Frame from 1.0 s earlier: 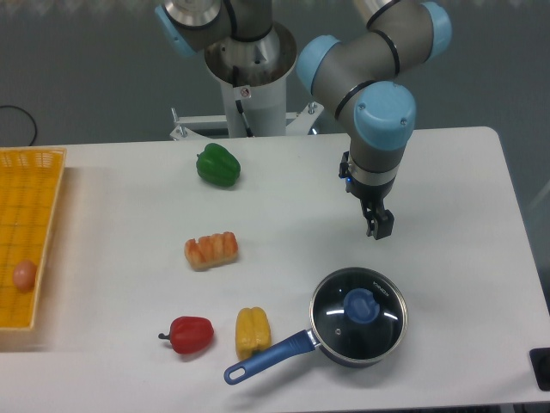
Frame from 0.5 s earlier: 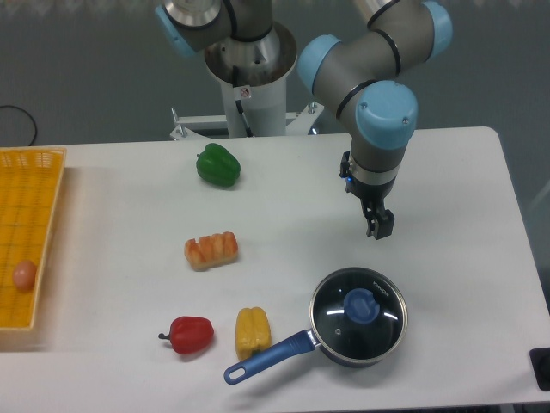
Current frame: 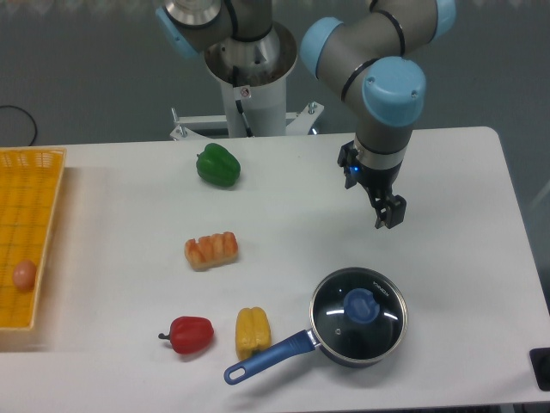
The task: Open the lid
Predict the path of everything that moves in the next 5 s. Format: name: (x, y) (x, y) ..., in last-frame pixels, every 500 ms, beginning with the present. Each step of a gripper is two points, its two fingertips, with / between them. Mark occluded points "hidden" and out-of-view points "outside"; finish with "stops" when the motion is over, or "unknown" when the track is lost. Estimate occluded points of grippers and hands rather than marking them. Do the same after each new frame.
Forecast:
gripper: (380, 222)/(352, 186) (369, 245)/(331, 214) (379, 291)/(340, 258) (397, 318)/(358, 283) (401, 320)/(363, 284) (380, 319)/(345, 283) (379, 320)/(344, 284) (378, 323)/(343, 287) (374, 326)/(340, 290) (371, 325)/(341, 292) (370, 323)/(343, 294)

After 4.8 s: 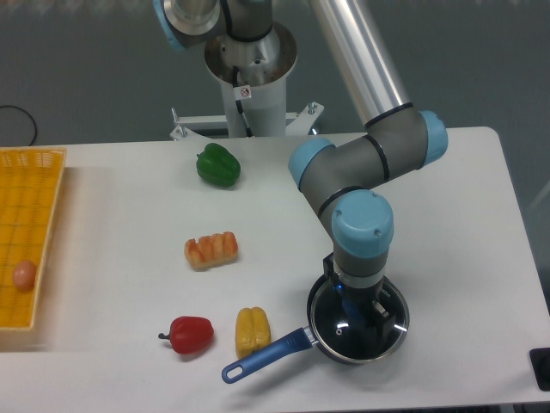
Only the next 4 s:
glass lid with blue knob: (359, 315) (358, 313) (357, 311) (356, 309) (355, 307) (355, 304) (351, 288) (351, 266) (356, 246)
gripper: (370, 324)/(342, 294) (370, 323)/(343, 294) (371, 321)/(345, 293) (370, 320)/(345, 294) (369, 319)/(346, 295) (370, 316)/(348, 292) (365, 302)/(342, 278) (364, 276)/(343, 253) (370, 255)/(350, 231)

